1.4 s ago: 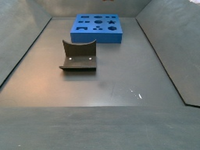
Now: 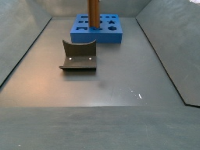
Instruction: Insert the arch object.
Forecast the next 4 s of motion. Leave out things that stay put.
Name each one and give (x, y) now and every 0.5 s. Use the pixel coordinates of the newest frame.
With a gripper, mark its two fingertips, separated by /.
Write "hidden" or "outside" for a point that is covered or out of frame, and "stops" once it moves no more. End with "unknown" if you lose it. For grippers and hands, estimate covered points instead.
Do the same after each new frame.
brown arch peg: (94, 11) (89, 12) (85, 12) (82, 13) (81, 13) (83, 13) (85, 14) (85, 16) (85, 19)
robot gripper: (88, 0)/(100, 1) (83, 0)/(95, 2) (79, 0)/(91, 2) (76, 0)/(88, 2) (75, 1)/(87, 3) (76, 3)/(89, 4) (77, 5)/(91, 6) (78, 10)/(92, 10) (78, 14)/(92, 14)

